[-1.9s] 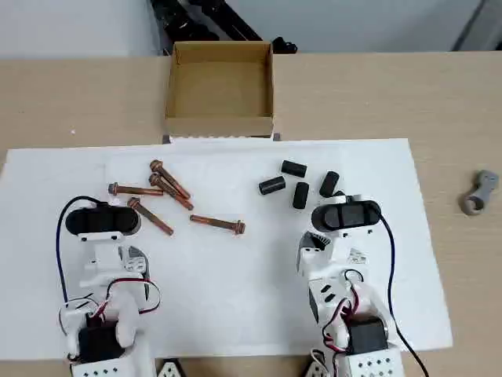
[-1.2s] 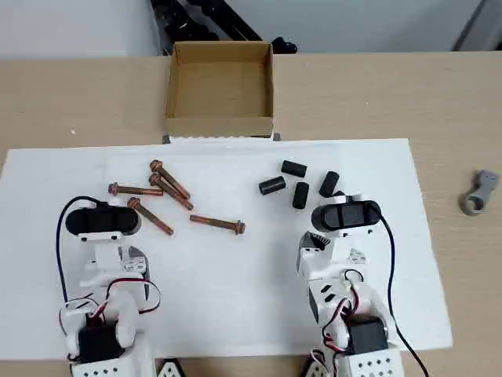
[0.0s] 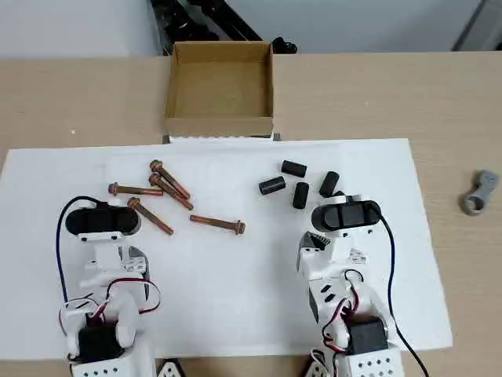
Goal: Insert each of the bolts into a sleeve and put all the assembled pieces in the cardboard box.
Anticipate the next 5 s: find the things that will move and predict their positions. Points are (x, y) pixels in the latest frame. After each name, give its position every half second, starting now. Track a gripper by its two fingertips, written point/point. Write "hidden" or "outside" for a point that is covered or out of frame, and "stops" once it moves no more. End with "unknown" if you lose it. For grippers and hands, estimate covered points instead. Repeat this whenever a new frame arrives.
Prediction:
copper bolt: (150, 216) (150, 216) (150, 216) (150, 216) (150, 216) (150, 216) (150, 216) (150, 216) (150, 216) (141, 225) (122, 205)
left gripper: (112, 207)/(118, 207) (112, 207)/(118, 207) (112, 207)/(118, 207) (107, 203)/(114, 203) (102, 203)/(111, 203) (85, 178)/(102, 174) (104, 203)/(124, 188) (116, 222)/(138, 198) (123, 223)/(145, 202) (125, 220)/(140, 211) (112, 194)/(125, 190)
right gripper: (318, 215)/(325, 214) (318, 215)/(325, 214) (318, 215)/(325, 214) (323, 218)/(330, 216) (331, 188)/(340, 188) (322, 180)/(331, 180) (303, 188)/(316, 189) (288, 195)/(305, 197) (283, 198)/(301, 200) (283, 198)/(301, 200) (297, 190)/(316, 194)

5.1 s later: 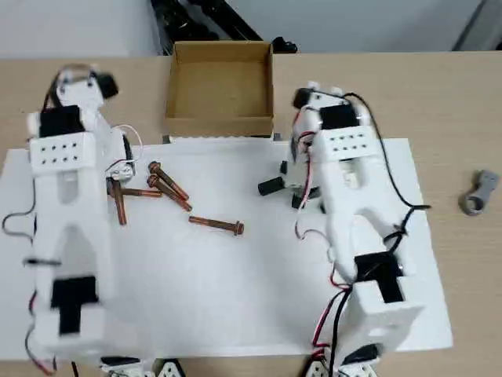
copper bolt: (118, 199) (111, 214) (106, 219) (108, 226) (108, 227) (108, 227) (108, 227) (108, 223) (108, 218) (104, 175) (148, 132)
black sleeve: (332, 203) (332, 203) (332, 203) (333, 202) (336, 201) (336, 200) (336, 201) (344, 196) (354, 189) (322, 183) (289, 162)
left gripper: (109, 187)/(122, 184) (103, 198)/(116, 197) (97, 204)/(111, 203) (100, 211)/(114, 210) (100, 212)/(114, 210) (100, 212)/(114, 210) (100, 212)/(114, 210) (100, 208)/(114, 206) (100, 203)/(114, 201) (96, 161)/(111, 160) (140, 120)/(156, 122)
right gripper: (300, 188)/(319, 193) (314, 196)/(331, 207) (314, 196)/(333, 209) (316, 196)/(335, 216) (319, 187)/(344, 211) (314, 187)/(342, 209) (316, 188)/(342, 211) (329, 185)/(349, 205) (345, 181)/(357, 197) (311, 185)/(332, 177) (278, 167)/(298, 161)

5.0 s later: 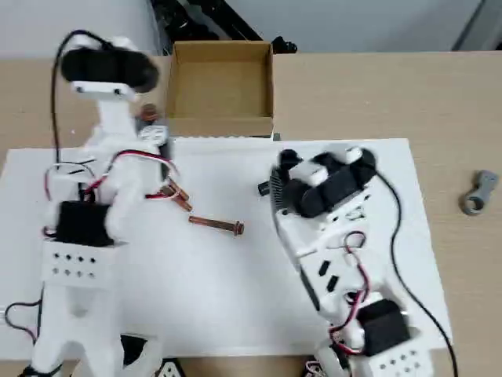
copper bolt: (148, 132) (225, 121) (255, 121) (255, 129) (257, 139) (259, 148) (262, 156) (267, 161) (255, 118) (243, 79) (241, 79)
black sleeve: (289, 162) (271, 174) (265, 179) (265, 179) (265, 180) (266, 181) (266, 179) (268, 167) (255, 119) (243, 78) (241, 75)
left gripper: (140, 120)/(156, 122) (216, 109)/(236, 111) (246, 109)/(267, 111) (246, 116)/(266, 119) (247, 125)/(267, 128) (249, 134)/(269, 139) (239, 139)/(260, 143) (179, 124)/(210, 126) (103, 142)/(130, 140) (65, 164)/(87, 160) (63, 169)/(86, 165)
right gripper: (278, 167)/(298, 161) (261, 178)/(281, 169) (254, 182)/(274, 172) (255, 183)/(274, 173) (255, 184)/(275, 174) (256, 185)/(276, 174) (257, 183)/(276, 173) (258, 169)/(278, 162) (246, 121)/(265, 115) (235, 79)/(252, 75) (232, 75)/(249, 71)

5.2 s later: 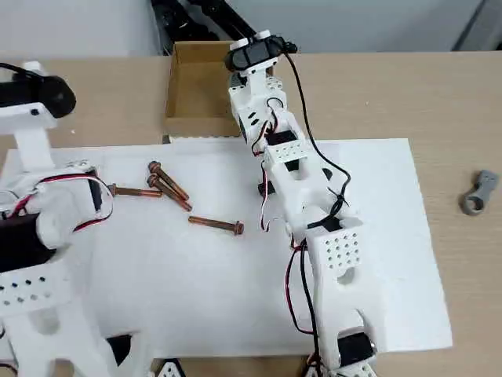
copper bolt: (133, 192) (133, 192) (133, 192) (133, 192) (133, 192) (133, 192) (133, 192) (129, 199) (113, 170) (105, 171) (99, 174)
left gripper: (64, 170)/(86, 165) (74, 188)/(100, 180) (100, 211)/(124, 197) (101, 202)/(120, 185) (105, 196)/(123, 175) (109, 199)/(125, 178) (114, 206)/(129, 187) (116, 199)/(125, 190) (100, 161)/(110, 154) (89, 160)/(101, 152) (82, 163)/(95, 155)
right gripper: (231, 79)/(249, 75) (232, 78)/(255, 75) (238, 63)/(263, 64) (254, 79)/(279, 78) (280, 83)/(305, 81) (291, 85)/(316, 83) (290, 87)/(315, 86) (290, 93)/(315, 91) (285, 145)/(310, 149) (271, 180)/(296, 188) (277, 183)/(302, 191)

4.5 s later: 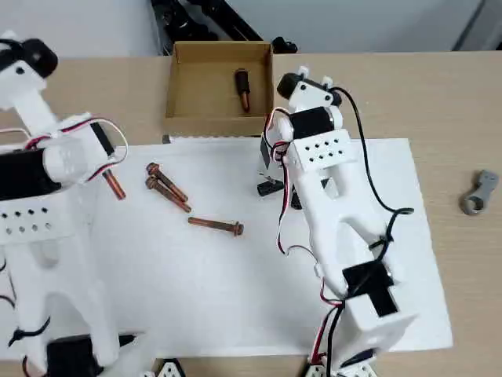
copper bolt: (243, 90) (247, 90) (251, 90) (257, 90) stops
copper bolt: (105, 171) (99, 174) (93, 177) (90, 178) (89, 178) (89, 178) (89, 178) (89, 176) (103, 148) (155, 125) (215, 111)
black sleeve: (242, 82) (246, 82) (251, 82) (258, 82) stops
black sleeve: (300, 196) (300, 196) (300, 196) (299, 196) (299, 196) (299, 197) (303, 189) (310, 169) (311, 194) (304, 189) (292, 179)
left gripper: (89, 160)/(101, 152) (82, 163)/(95, 155) (76, 167)/(89, 157) (73, 168)/(86, 159) (73, 168)/(85, 159) (73, 168)/(85, 159) (73, 167)/(85, 158) (72, 166)/(85, 157) (90, 136)/(109, 130) (143, 111)/(165, 110) (204, 96)/(227, 100)
right gripper: (271, 180)/(296, 188) (277, 183)/(302, 191) (282, 187)/(307, 194) (284, 190)/(309, 197) (286, 193)/(308, 198) (289, 195)/(308, 198) (295, 188)/(311, 191) (301, 168)/(319, 171) (298, 196)/(322, 190) (290, 188)/(315, 182) (280, 175)/(303, 170)

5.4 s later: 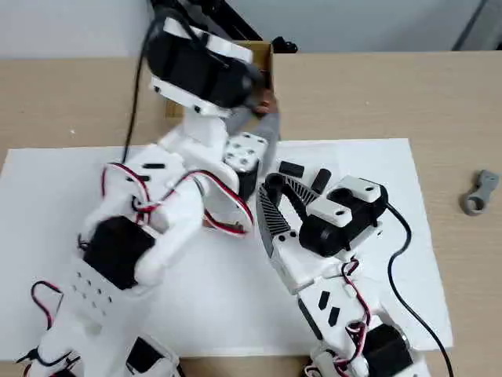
copper bolt: (263, 123) (275, 141) (265, 144) (270, 155) (275, 151) (272, 161) hidden (269, 176) (262, 120) (249, 85) (244, 84)
black sleeve: (275, 188) (275, 190) (271, 191) (271, 193) (271, 193) hidden hidden (269, 173) (262, 119) (249, 82) (245, 81)
left gripper: (253, 108)/(275, 112) (266, 126)/(288, 131) (254, 129)/(276, 132) (259, 140)/(282, 145) (264, 137)/(286, 141) (263, 147)/(283, 151) (258, 158)/(292, 164) (171, 134)/(198, 137) (100, 147)/(115, 145) (101, 164)/(115, 162) (103, 166)/(117, 164)
right gripper: (262, 187)/(285, 177) (263, 188)/(285, 179) (259, 191)/(281, 181) (259, 193)/(281, 183) (260, 193)/(282, 184) (258, 192)/(280, 183) (259, 192)/(281, 184) (257, 171)/(280, 164) (250, 117)/(271, 112) (240, 82)/(259, 78) (235, 82)/(253, 78)

